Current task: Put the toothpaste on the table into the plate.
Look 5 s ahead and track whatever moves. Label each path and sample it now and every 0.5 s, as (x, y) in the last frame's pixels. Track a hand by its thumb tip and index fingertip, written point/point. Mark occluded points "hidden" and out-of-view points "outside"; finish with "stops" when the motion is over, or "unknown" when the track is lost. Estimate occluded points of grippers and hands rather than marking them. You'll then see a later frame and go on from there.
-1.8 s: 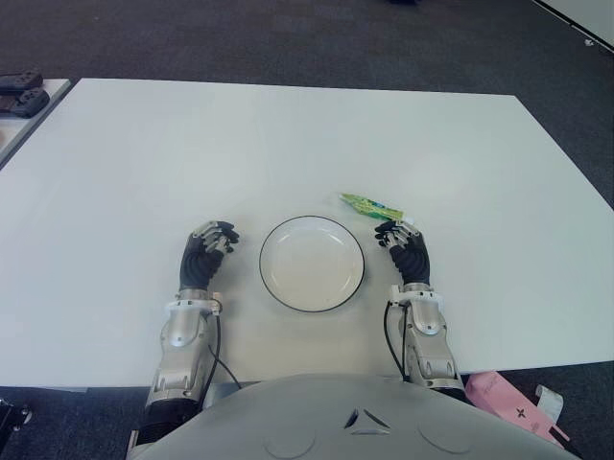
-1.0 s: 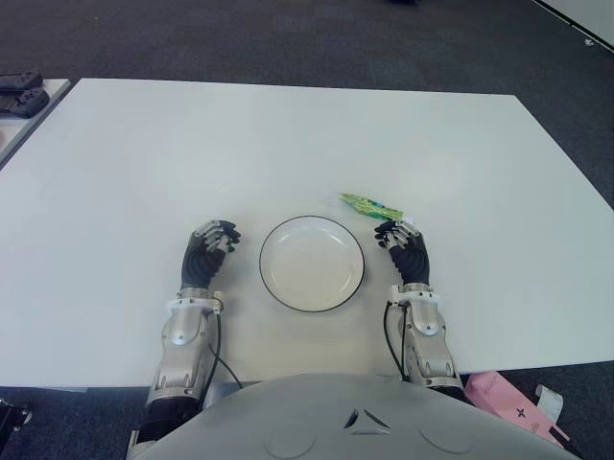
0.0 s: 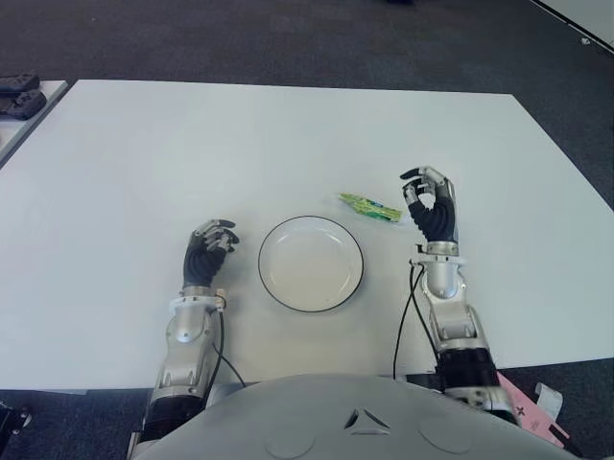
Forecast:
green toothpaste tube: (375, 208) (375, 208) (375, 208) (375, 208) (375, 208) (375, 208) (375, 210) (376, 213) (376, 217) (374, 221) (373, 222)
right robot hand: (406, 188)/(400, 176) (393, 182)/(389, 164) (380, 176)/(378, 152) (369, 173)/(368, 146) (365, 182)/(365, 160) (363, 193)/(366, 174) (365, 203)/(369, 184) (370, 211)/(372, 191) (372, 218)/(375, 197) (371, 223)/(376, 200) (368, 225)/(374, 202)

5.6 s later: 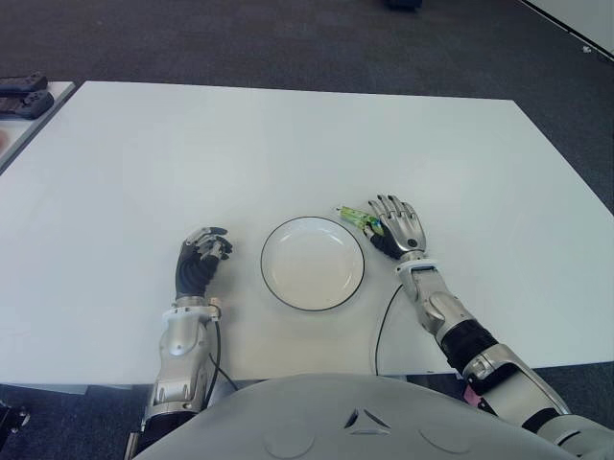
green toothpaste tube: (371, 223) (376, 222) (388, 222) (393, 221) (393, 220) (394, 212) (394, 208) (394, 206) (396, 204) (402, 202) (405, 201)
right robot hand: (366, 227)/(369, 202) (370, 227)/(370, 203) (383, 229)/(381, 207) (388, 230)/(384, 209) (389, 229)/(385, 208) (389, 221)/(385, 200) (389, 217)/(386, 197) (389, 215)/(386, 195) (390, 213)/(388, 193) (397, 207)/(391, 191) (401, 205)/(392, 190)

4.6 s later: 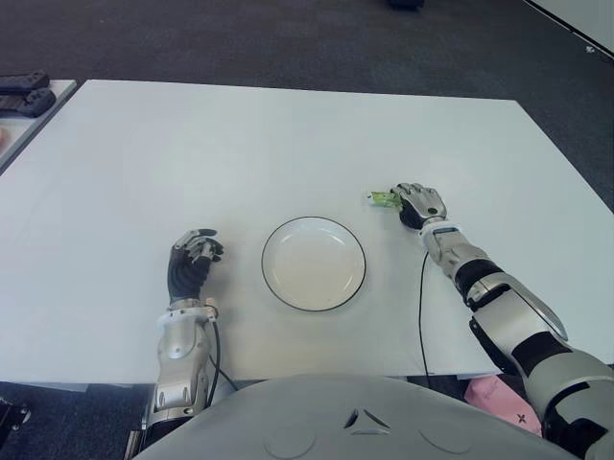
green toothpaste tube: (404, 201) (405, 201) (409, 203) (413, 208) (415, 210) stops
right robot hand: (399, 206)/(391, 191) (401, 205)/(392, 190) (403, 206)/(393, 192) (406, 208)/(399, 196) (407, 204)/(401, 194) (407, 199)/(401, 190) (399, 185)/(394, 174) (390, 179)/(381, 169) (397, 194)/(386, 178) (408, 214)/(396, 189) (415, 218)/(403, 194)

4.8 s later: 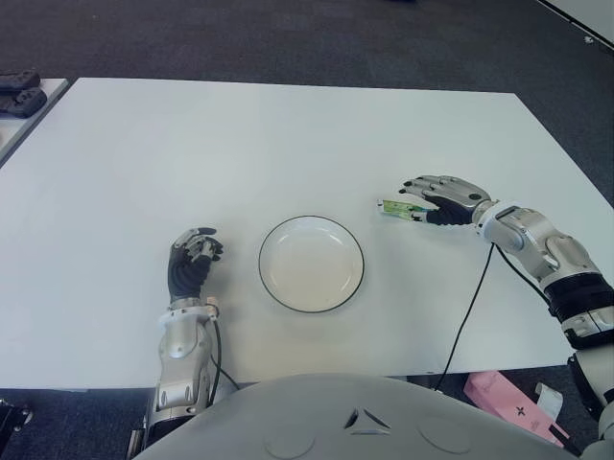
green toothpaste tube: (417, 212) (417, 212) (417, 212) (413, 207) (411, 202) (410, 200) (409, 198) (410, 199) (411, 201) (411, 203) (410, 206)
right robot hand: (412, 216)/(399, 192) (420, 220)/(408, 197) (422, 223)/(413, 200) (417, 219)/(411, 197) (412, 214)/(408, 193) (409, 212)/(407, 191) (407, 210)/(407, 189) (407, 211)/(405, 190) (411, 209)/(406, 192) (417, 207)/(408, 194) (417, 209)/(406, 197)

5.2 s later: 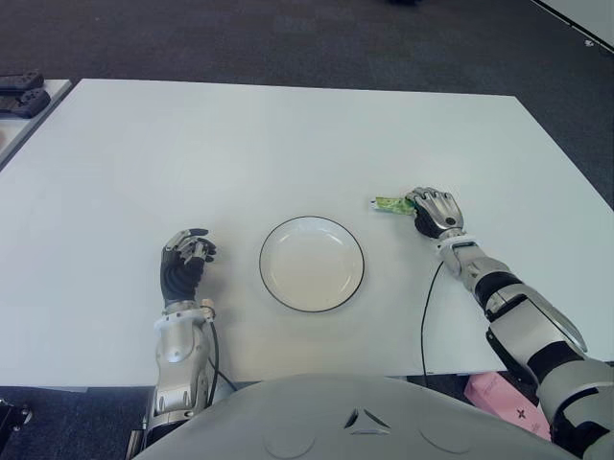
green toothpaste tube: (410, 207) (403, 211) (398, 213) (398, 213) (398, 213) (398, 213) (398, 213) (398, 213) (397, 213) (396, 213) (391, 214)
right robot hand: (416, 209)/(406, 197) (410, 210)/(399, 200) (400, 198)/(392, 187) (395, 192)/(387, 181) (389, 188)/(380, 175) (388, 201)/(380, 183) (395, 206)/(387, 190) (393, 206)/(386, 191) (390, 206)/(384, 191) (386, 207)/(382, 192) (382, 216)/(378, 198)

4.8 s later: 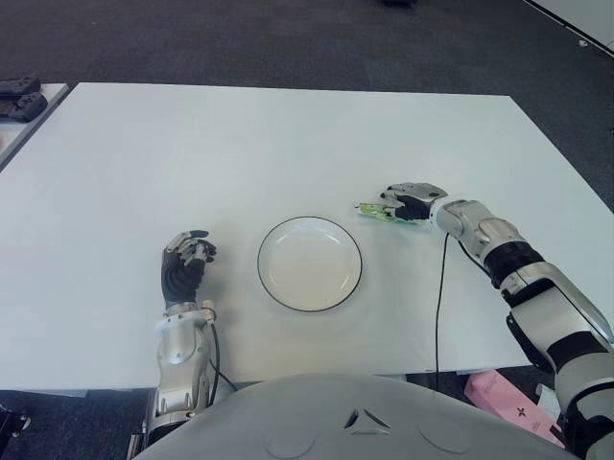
green toothpaste tube: (395, 214) (385, 216) (374, 244) (374, 249) (373, 250) (372, 237) (383, 226) (392, 216) (397, 212) (400, 211) (403, 211)
right robot hand: (386, 211)/(381, 195) (377, 224)/(373, 202) (367, 253)/(361, 226) (369, 258)/(363, 229) (369, 260)/(364, 229) (369, 248)/(363, 221) (378, 235)/(374, 208) (385, 224)/(384, 198) (392, 219)/(390, 195) (396, 217)/(391, 195) (398, 215)/(389, 196)

